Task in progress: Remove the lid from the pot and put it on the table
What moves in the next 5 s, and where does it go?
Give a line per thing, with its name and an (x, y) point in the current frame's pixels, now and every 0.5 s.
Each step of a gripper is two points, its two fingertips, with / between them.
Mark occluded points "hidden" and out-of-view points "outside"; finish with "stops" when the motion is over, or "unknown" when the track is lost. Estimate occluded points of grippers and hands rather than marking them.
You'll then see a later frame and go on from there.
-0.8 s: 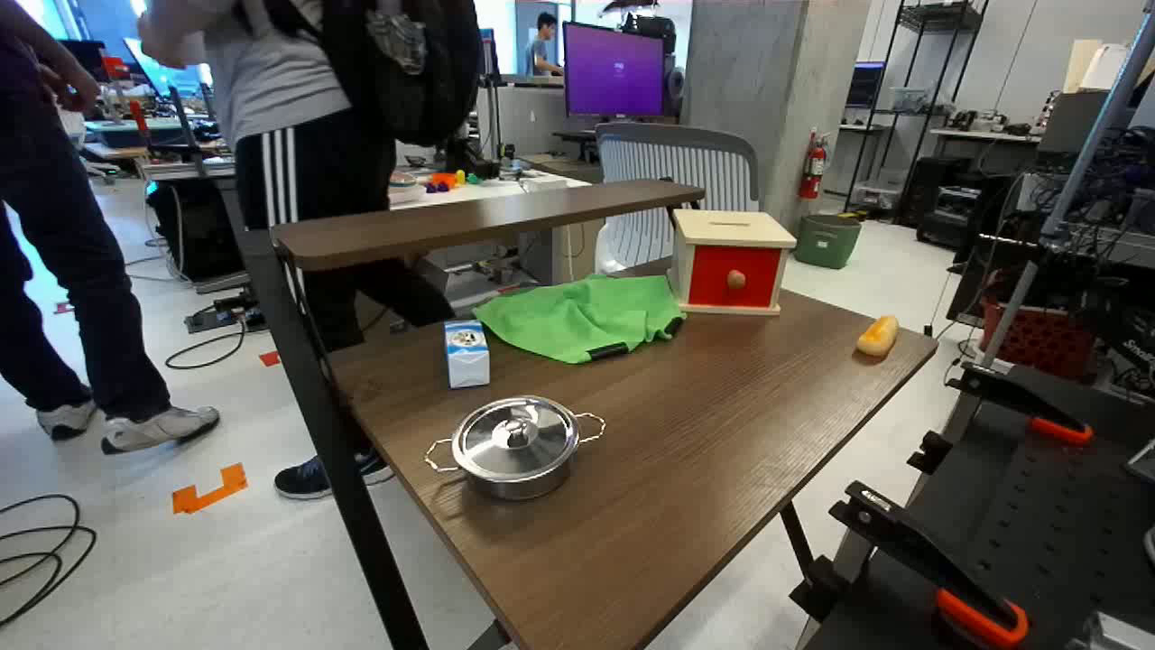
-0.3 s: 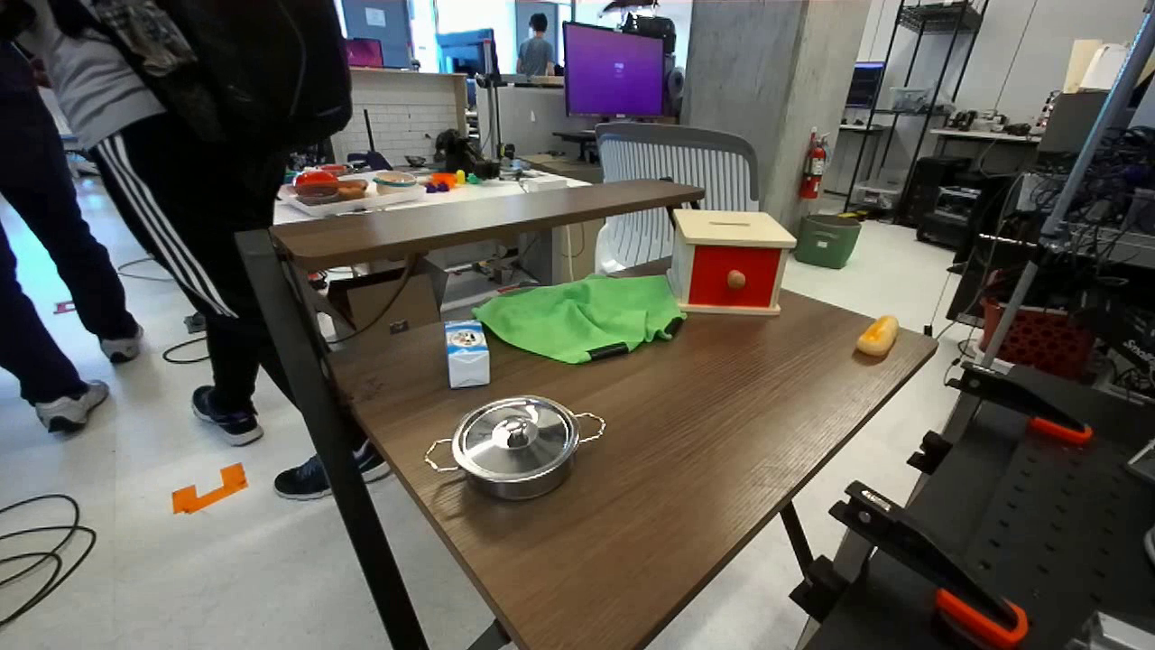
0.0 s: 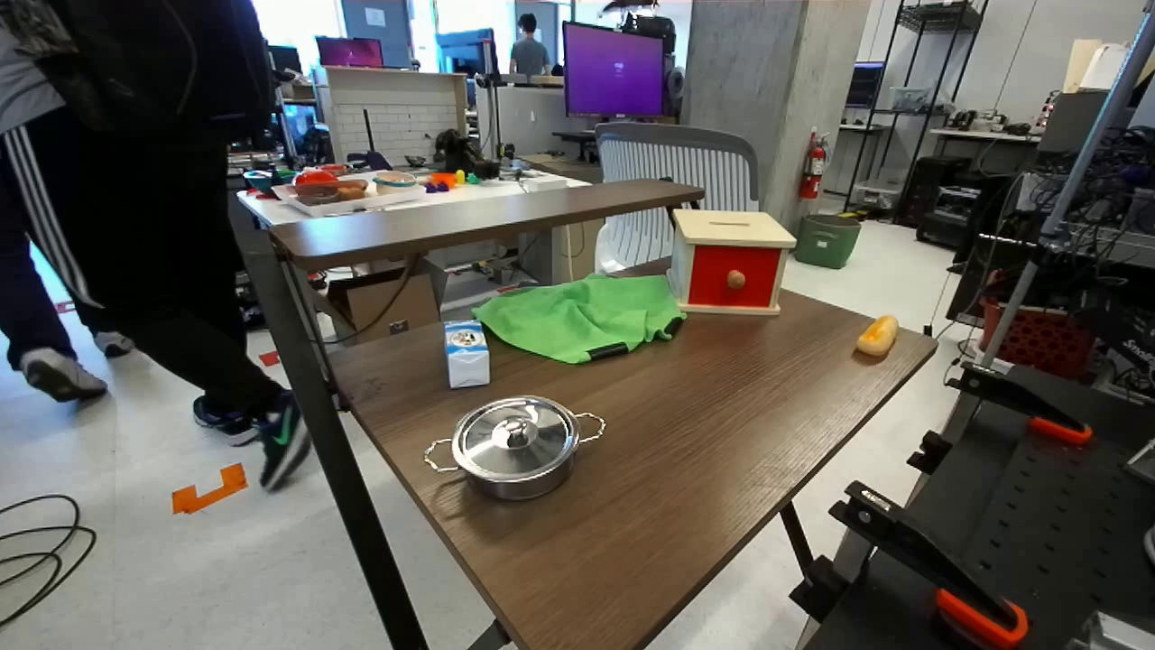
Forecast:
gripper: outside outside (1040, 132)/(1034, 178) (824, 185)/(760, 220) (695, 261)/(596, 311) (639, 310)/(526, 372) (616, 340)/(507, 398) (594, 375)/(491, 426) (578, 399)/(474, 446) (580, 413)/(482, 454) (569, 415)/(522, 433)

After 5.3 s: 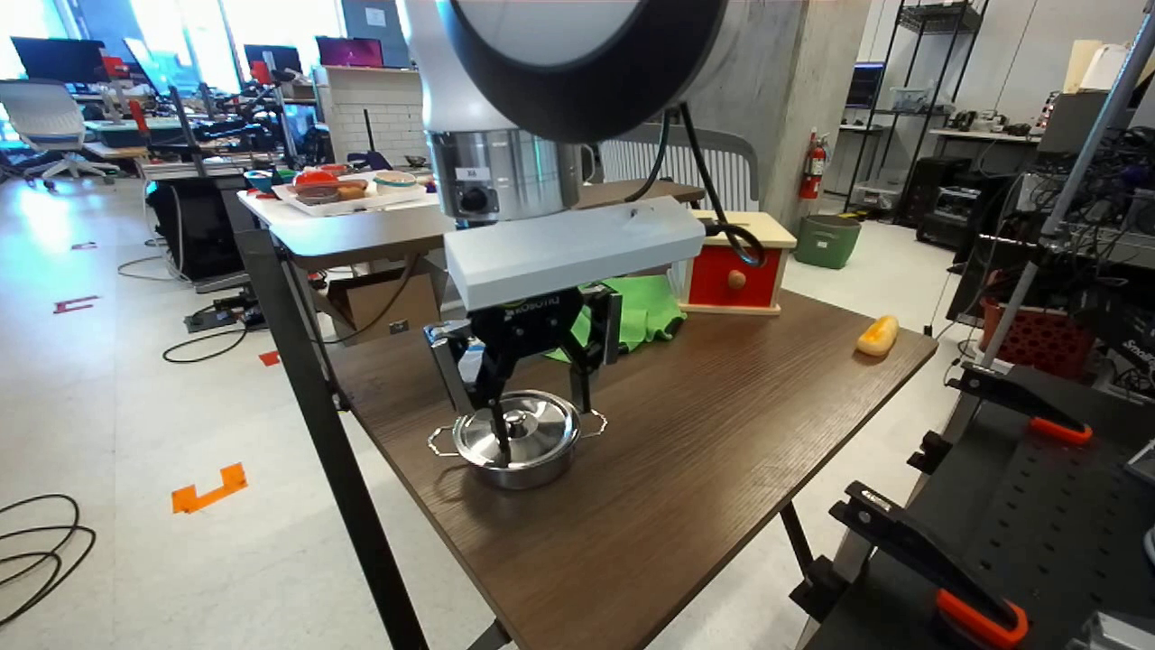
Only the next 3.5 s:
round steel lid with knob: (516, 428) (510, 429) (505, 424) (569, 408) (633, 392) (698, 387) (745, 416) (740, 412)
gripper: (579, 407)/(506, 436) (563, 415)/(499, 440) (533, 424)/(510, 433) (548, 417)/(526, 427) (612, 363)/(592, 374) (720, 383)/(704, 395) (765, 411)/(749, 423) (772, 394)/(735, 421)

